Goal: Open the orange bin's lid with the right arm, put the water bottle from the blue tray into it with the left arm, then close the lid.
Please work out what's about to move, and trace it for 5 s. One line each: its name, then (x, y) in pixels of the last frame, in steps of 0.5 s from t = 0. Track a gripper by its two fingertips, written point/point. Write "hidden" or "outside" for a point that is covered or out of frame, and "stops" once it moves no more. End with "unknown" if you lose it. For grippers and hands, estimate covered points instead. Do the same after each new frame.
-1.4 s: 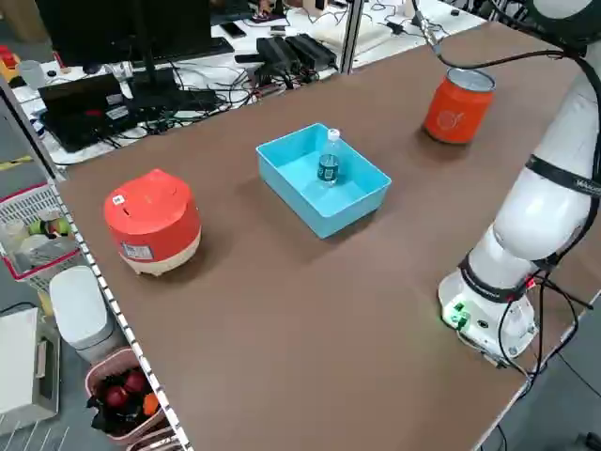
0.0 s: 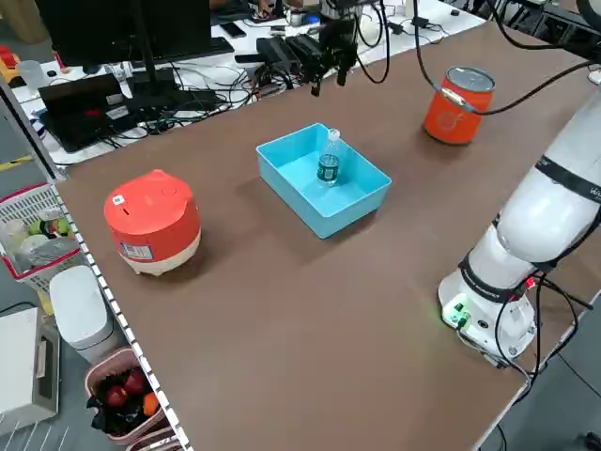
clear water bottle: (330, 159) (330, 159) (330, 159) (329, 156) (327, 149) (326, 142) (337, 124) (357, 100) (377, 75) (426, 56) (442, 58)
orange bin's round grey lid: (470, 79) (470, 79) (470, 79) (470, 79) (470, 79) (470, 79) (473, 75) (476, 70) (480, 64) stops
left gripper: (316, 95)/(341, 85) (318, 114)/(341, 104) (321, 132)/(340, 124) (323, 141)/(339, 133) (323, 132)/(338, 124) (322, 124)/(336, 116) (335, 105)/(347, 97) (357, 78)/(366, 71) (378, 51)/(386, 45) (427, 33)/(435, 28) (443, 37)/(451, 32)
right gripper: outside outside outside (469, 58)/(474, 59) (463, 68)/(468, 68) (457, 77)/(462, 77) (461, 68)/(466, 68) (471, 46)/(477, 46) (482, 23)/(487, 24) outside outside

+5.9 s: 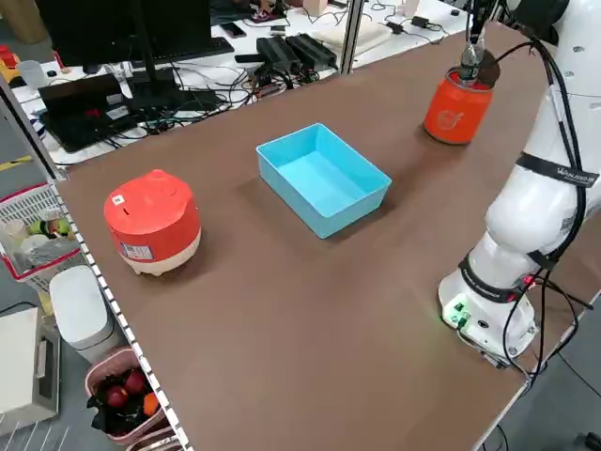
orange bin's round grey lid: (480, 64) (480, 64) (480, 64) (480, 64) (480, 64) (477, 69) (474, 75) (471, 79) stops
left gripper: (472, 43)/(480, 39) (469, 42)/(477, 36) (430, 38)/(437, 30) (391, 35)/(403, 26) (350, 32)/(372, 23) (333, 30)/(359, 22) (321, 28)/(350, 22) (321, 24)/(350, 19) (325, 20)/(353, 15) (326, 17)/(354, 12) (327, 14)/(355, 9)
right gripper: outside outside outside outside (484, 48)/(488, 49) (478, 59)/(483, 60) (472, 73)/(477, 73) (469, 79)/(473, 80) (468, 81)/(472, 82) outside outside

